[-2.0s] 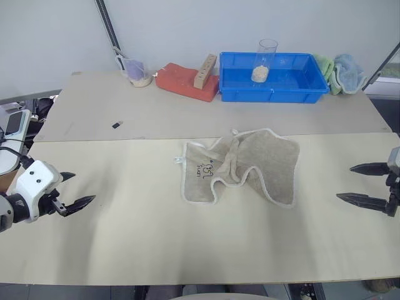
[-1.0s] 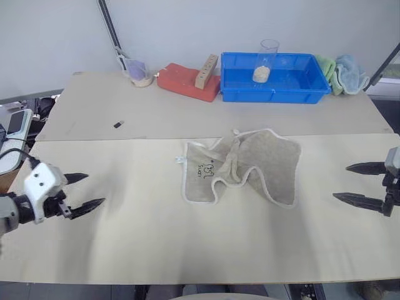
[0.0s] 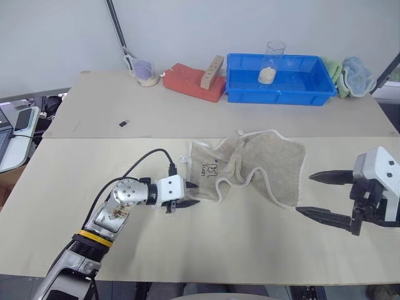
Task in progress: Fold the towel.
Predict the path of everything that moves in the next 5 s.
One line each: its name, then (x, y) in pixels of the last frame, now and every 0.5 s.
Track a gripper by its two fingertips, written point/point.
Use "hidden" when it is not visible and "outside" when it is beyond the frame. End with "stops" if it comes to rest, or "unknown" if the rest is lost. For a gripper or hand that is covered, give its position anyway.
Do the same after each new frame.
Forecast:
beige towel: (248, 167) (248, 167) (243, 167) (234, 160) (246, 73) (216, 178) (222, 191) (223, 184) (223, 182) stops
left gripper: (199, 186)/(201, 201) (192, 193)/(194, 197) (182, 193)/(184, 197) (170, 148)/(170, 149) (154, 46)/(154, 48) (136, 201)/(138, 207) (130, 199)/(132, 204) (149, 166)/(151, 169) (151, 161)/(152, 163) (152, 156)/(155, 164) (168, 160)/(169, 182)
right gripper: (309, 178)/(295, 208) (291, 190)/(279, 215) (284, 197)/(279, 205) (311, 151)/(311, 154) (347, 40)/(348, 43) (298, 211)/(296, 215) (321, 221)/(318, 224) (301, 176)/(302, 178) (300, 172)/(301, 173) (301, 171)/(300, 171) (304, 183)/(299, 177)

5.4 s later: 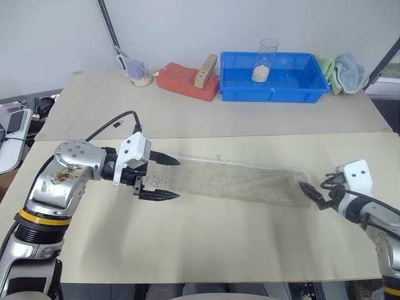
beige towel: (223, 180) (223, 180) (231, 179) (224, 178) (215, 176) (215, 176) (219, 176) (219, 176) (229, 177) (241, 175) (250, 177)
left gripper: (181, 164)/(180, 196) (181, 163)/(180, 195) (178, 163)/(178, 194) (175, 161)/(177, 191) (173, 159)/(176, 189) (153, 150)/(169, 172) (144, 176)/(167, 178) (164, 176)/(169, 174) (175, 170)/(177, 171) (227, 163)/(228, 166) (267, 172)/(270, 176)
right gripper: (306, 193)/(299, 182) (302, 190)/(298, 185) (313, 184)/(311, 179) (277, 176)/(274, 172) (236, 170)/(233, 167) (240, 146)/(221, 160) (221, 156)/(215, 188) (224, 152)/(220, 186) (241, 148)/(237, 182) (284, 165)/(278, 197) (305, 175)/(297, 207)

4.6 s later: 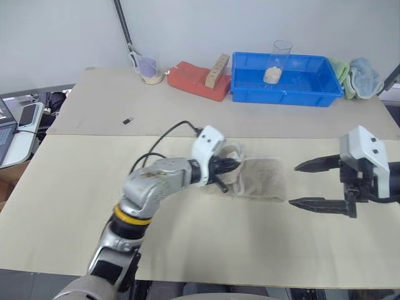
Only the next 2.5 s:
beige towel: (244, 174) (251, 178) (249, 178) (258, 172) (270, 165) (294, 159)
left gripper: (240, 162)/(241, 164) (274, 175)/(277, 179) (259, 146)/(271, 173) (229, 141)/(235, 173) (210, 142)/(214, 176) (196, 142)/(199, 178)
right gripper: (294, 169)/(288, 201) (308, 176)/(299, 208) (309, 157)/(291, 182) (302, 154)/(288, 167) (301, 153)/(293, 157) (316, 156)/(313, 151)

